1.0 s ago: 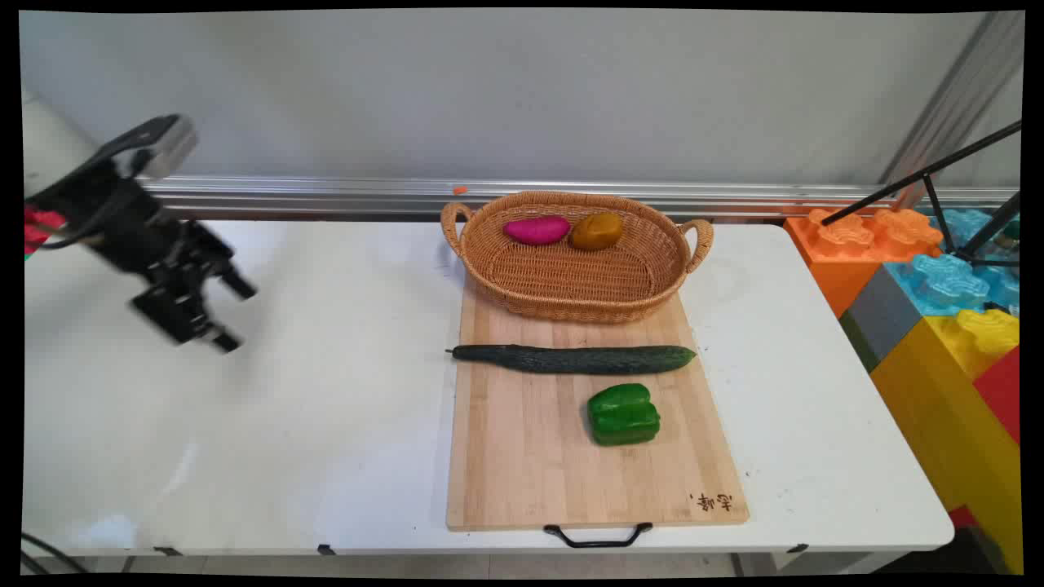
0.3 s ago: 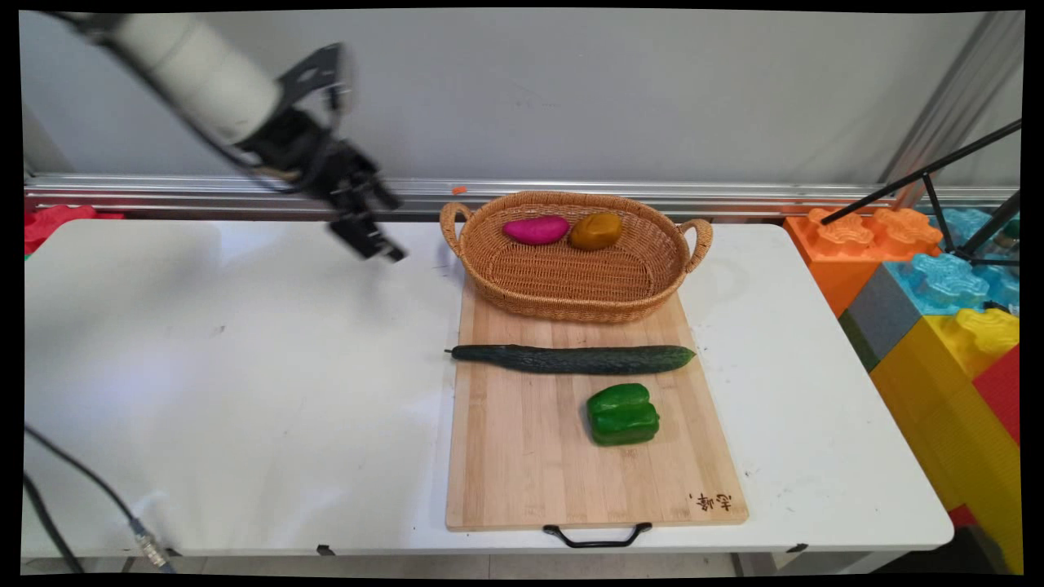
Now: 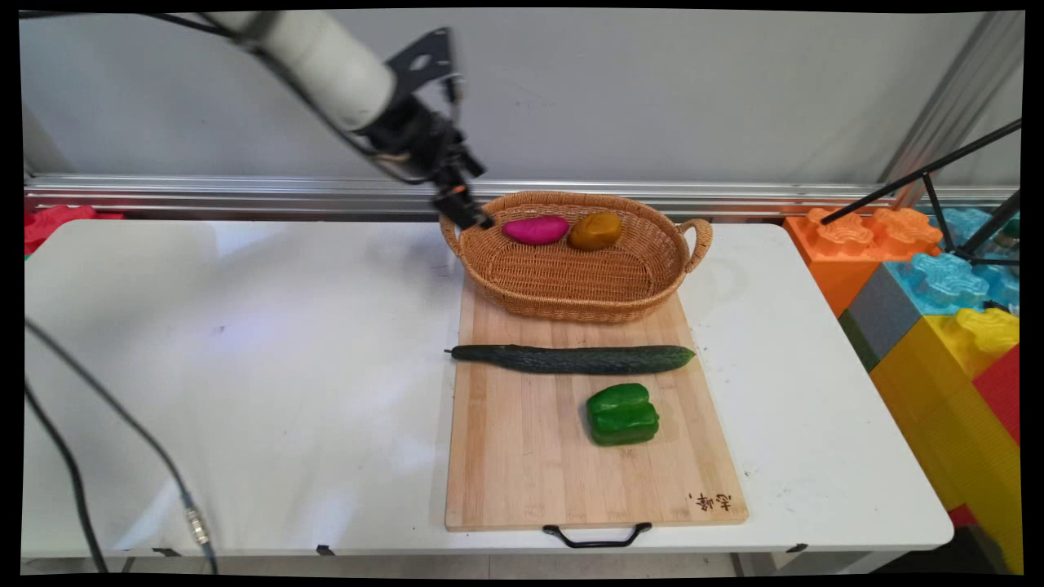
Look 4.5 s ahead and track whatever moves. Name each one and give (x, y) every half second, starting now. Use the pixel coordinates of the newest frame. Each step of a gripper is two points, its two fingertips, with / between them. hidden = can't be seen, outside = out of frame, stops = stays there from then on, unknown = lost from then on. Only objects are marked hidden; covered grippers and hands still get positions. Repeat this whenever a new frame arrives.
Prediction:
yellow-brown potato: (595, 232) (595, 232) (595, 232) (595, 232) (598, 229) (602, 218) (604, 197) (578, 228) (550, 286) (522, 347)
robot gripper: (489, 225)/(481, 171) (560, 214)/(549, 167) (584, 230)/(573, 184) (593, 248)/(583, 204) (601, 245)/(593, 211) (605, 234)/(598, 203) (607, 215)/(599, 181) (579, 249)/(573, 210) (551, 306)/(546, 267) (522, 365)/(518, 326)

